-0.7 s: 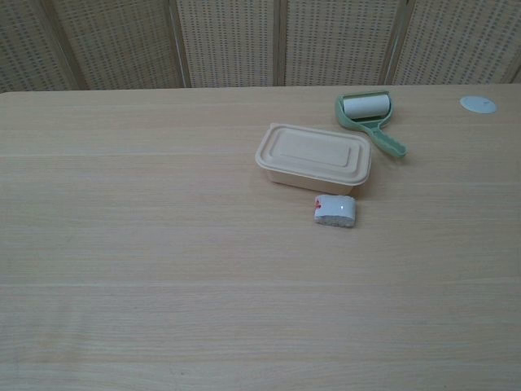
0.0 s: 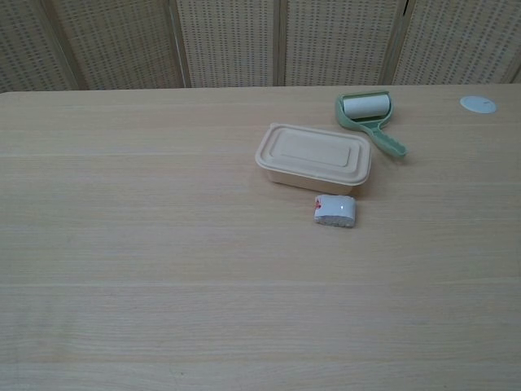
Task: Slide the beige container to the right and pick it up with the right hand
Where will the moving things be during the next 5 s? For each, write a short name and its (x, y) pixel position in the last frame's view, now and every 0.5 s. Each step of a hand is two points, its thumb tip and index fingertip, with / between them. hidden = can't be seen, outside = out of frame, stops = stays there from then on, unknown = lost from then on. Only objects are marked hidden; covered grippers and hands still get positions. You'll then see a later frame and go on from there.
beige lidded container: (313, 158) (313, 158) (313, 158) (313, 158) (321, 159) (343, 164) (348, 165) (348, 165) (393, 172) (432, 175) (439, 176)
five-fingered robot hand: outside (413, 134)/(399, 61) (334, 180)/(316, 108) (297, 193)/(286, 128) (309, 204)/(301, 143) (404, 211)/(391, 145) (406, 184)/(391, 114) (328, 215)/(315, 146) (359, 233)/(345, 162) (444, 211)/(434, 141) (445, 174)/(442, 114)

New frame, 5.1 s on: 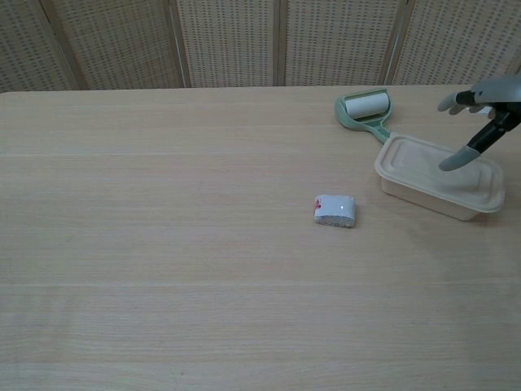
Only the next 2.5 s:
beige lidded container: (439, 176) (440, 175) (443, 173) (445, 167) (452, 158) (466, 100)
five-fingered robot hand: (440, 167)/(439, 108) (409, 187)/(415, 138) (413, 192)/(422, 141) (432, 194)/(430, 138) (444, 182)/(439, 131) (458, 128)/(457, 68)

